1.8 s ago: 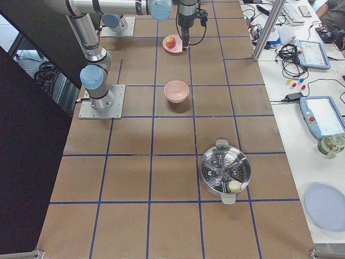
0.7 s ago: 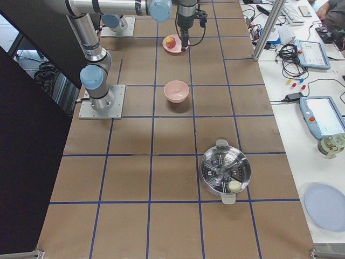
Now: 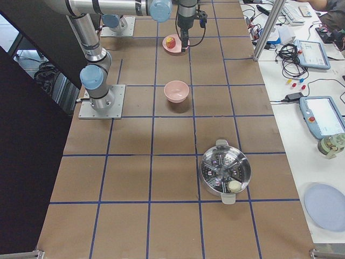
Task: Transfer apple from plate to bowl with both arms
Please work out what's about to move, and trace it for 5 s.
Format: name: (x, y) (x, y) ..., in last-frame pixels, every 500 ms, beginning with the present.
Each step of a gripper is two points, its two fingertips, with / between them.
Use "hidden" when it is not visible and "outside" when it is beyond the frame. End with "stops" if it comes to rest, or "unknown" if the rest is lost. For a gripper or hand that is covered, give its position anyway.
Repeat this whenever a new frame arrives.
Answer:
pink bowl: (176, 92) (176, 92) (176, 92) (176, 92) (176, 92) (176, 92) (176, 92) (176, 92) (177, 89) (179, 85) (180, 80)
left gripper: outside outside outside outside outside outside outside (173, 31)/(173, 26) (173, 34)/(173, 29) (172, 40)/(172, 35) (172, 44)/(172, 39)
right gripper: (184, 52)/(184, 47) (184, 52)/(184, 47) (183, 52)/(183, 47) (183, 52)/(183, 47) (183, 53)/(183, 48) (183, 58)/(183, 53) (181, 79)/(181, 73) (179, 99)/(179, 93) (179, 105)/(179, 99) (180, 100)/(180, 95) (181, 93)/(181, 90)

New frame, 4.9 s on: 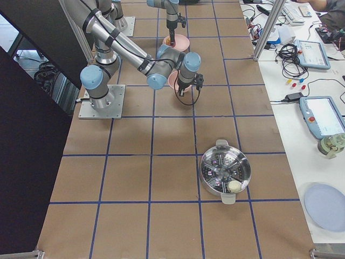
red-yellow apple: (170, 42) hidden hidden (169, 25) (171, 32) (174, 42) (177, 52) (177, 58) (176, 63) (176, 68) (175, 68)
pink bowl: (180, 82) (180, 69) (180, 64) (178, 67) stops
left gripper: (172, 44)/(172, 39) (172, 45)/(172, 40) (172, 40)/(172, 35) (171, 31)/(171, 26) (173, 36)/(173, 31) (176, 45)/(176, 40) (179, 54)/(179, 49) (179, 53)/(179, 48) (179, 48)/(179, 43) (179, 42)/(179, 37) (181, 25)/(181, 21)
right gripper: (181, 96)/(181, 92) (180, 83)/(180, 80) (181, 78)/(181, 74) (181, 82)/(181, 77) (179, 77)/(179, 72) (176, 69)/(176, 64) (172, 62)/(172, 57) (173, 61)/(173, 56) (175, 63)/(175, 58) (178, 65)/(178, 59) (181, 58)/(181, 54)

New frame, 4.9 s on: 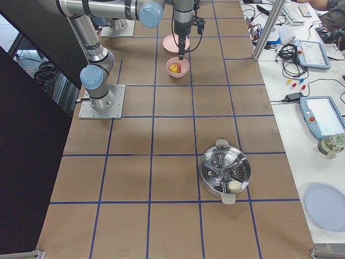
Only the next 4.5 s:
right gripper: (181, 59)/(181, 54) (183, 55)/(183, 50) (184, 50)/(184, 45) stops

